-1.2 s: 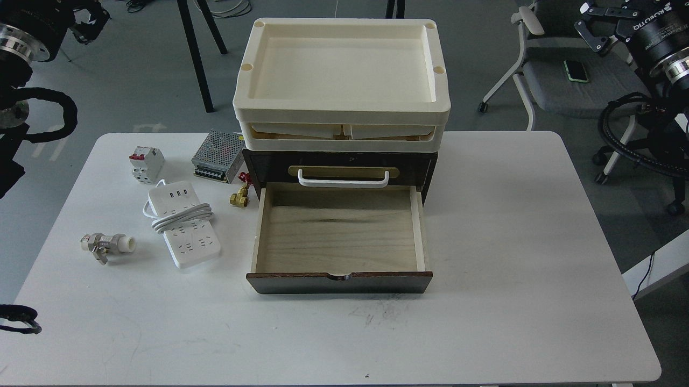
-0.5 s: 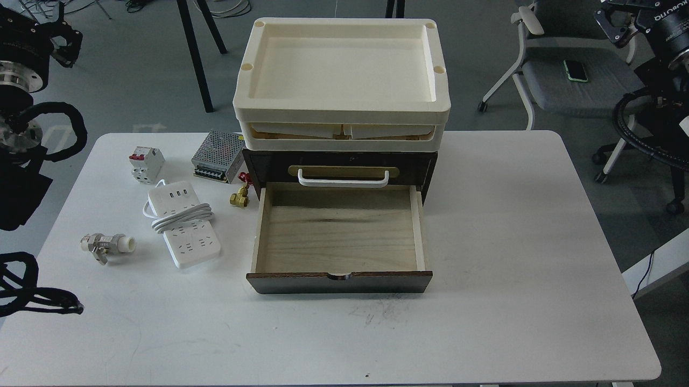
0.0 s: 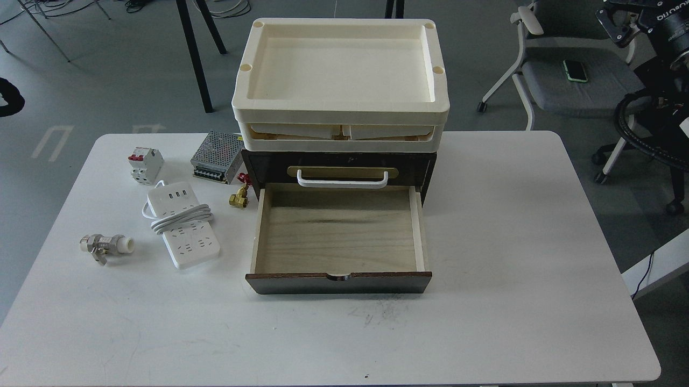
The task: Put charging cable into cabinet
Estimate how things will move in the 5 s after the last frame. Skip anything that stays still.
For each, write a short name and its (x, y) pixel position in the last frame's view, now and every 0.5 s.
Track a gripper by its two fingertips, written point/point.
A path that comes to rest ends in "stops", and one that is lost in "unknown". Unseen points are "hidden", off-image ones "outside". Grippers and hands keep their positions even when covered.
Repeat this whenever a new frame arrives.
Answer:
white power strip with coiled cable: (184, 223) (184, 223) (184, 223) (184, 223) (184, 223) (185, 223) (187, 224) (192, 218) (173, 182) (140, 150) (192, 178)
robot's left gripper: outside (137, 38)/(119, 50) (142, 248)/(116, 211) (149, 225)/(122, 194) (187, 222)/(162, 195) (189, 238)/(172, 220) (179, 231)/(179, 231) (183, 227)/(183, 227) (158, 183)/(158, 183) (108, 148)/(108, 148) (111, 164)/(111, 164)
robot's right gripper: outside outside outside outside/(671, 47) outside/(672, 50) outside/(674, 57) outside/(677, 61) outside outside outside outside

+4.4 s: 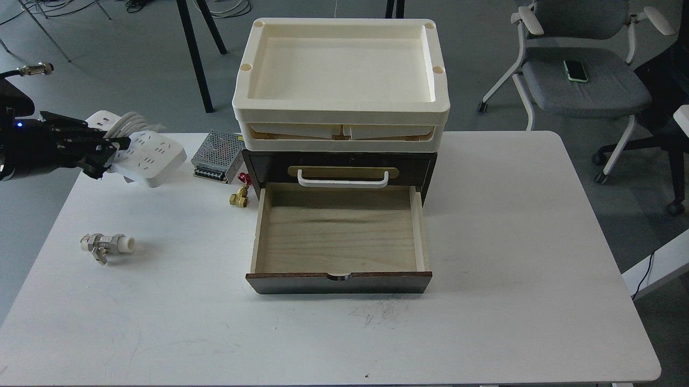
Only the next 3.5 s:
white power strip with coiled cable: (135, 147) (187, 175) (240, 200) (297, 216) (328, 220) (342, 219) (346, 229) (352, 241)
robot's left gripper: (114, 149)/(114, 149) (97, 159)/(97, 159) (239, 211)/(239, 211) (281, 215)/(281, 215) (308, 218)/(308, 218) (322, 222)/(322, 222) (329, 227)/(323, 226) (341, 236)/(321, 233)

